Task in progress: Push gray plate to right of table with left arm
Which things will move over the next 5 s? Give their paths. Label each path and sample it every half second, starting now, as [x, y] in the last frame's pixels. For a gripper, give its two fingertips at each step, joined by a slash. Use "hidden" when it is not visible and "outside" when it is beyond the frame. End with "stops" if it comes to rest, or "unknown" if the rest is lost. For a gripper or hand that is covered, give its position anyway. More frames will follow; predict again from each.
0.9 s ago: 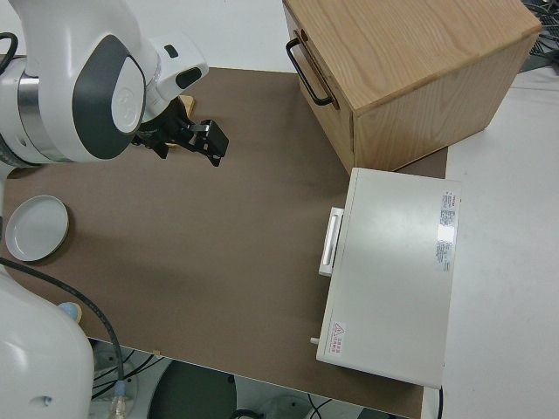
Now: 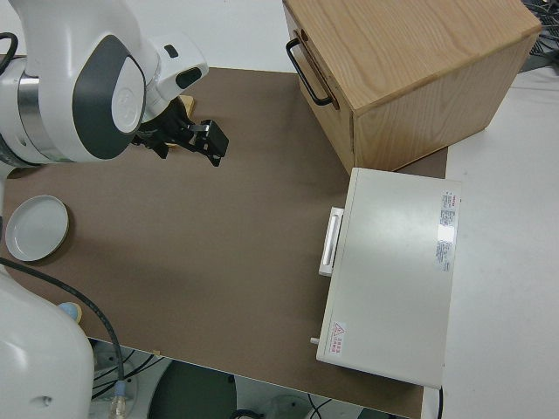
left gripper: outside outside outside outside outside outside [11, 220]/[0, 234] [13, 222]/[2, 234] [16, 227]/[6, 234] [16, 228]/[9, 233] [16, 228]/[12, 233]

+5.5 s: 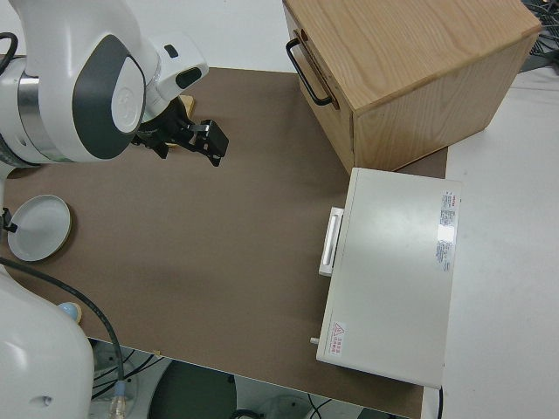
gray plate: [39, 228] [67, 230] [89, 234] [109, 238] [124, 240] [137, 241] [144, 241] [146, 240] stops
left gripper: [16, 229]/[14, 232] [42, 233]/[40, 237] [64, 238]/[62, 242] [84, 244]/[82, 247] [98, 246]/[96, 250] [110, 248]/[108, 252] [119, 247]/[113, 252] [127, 244]/[112, 253] [135, 241]/[111, 253] outside outside

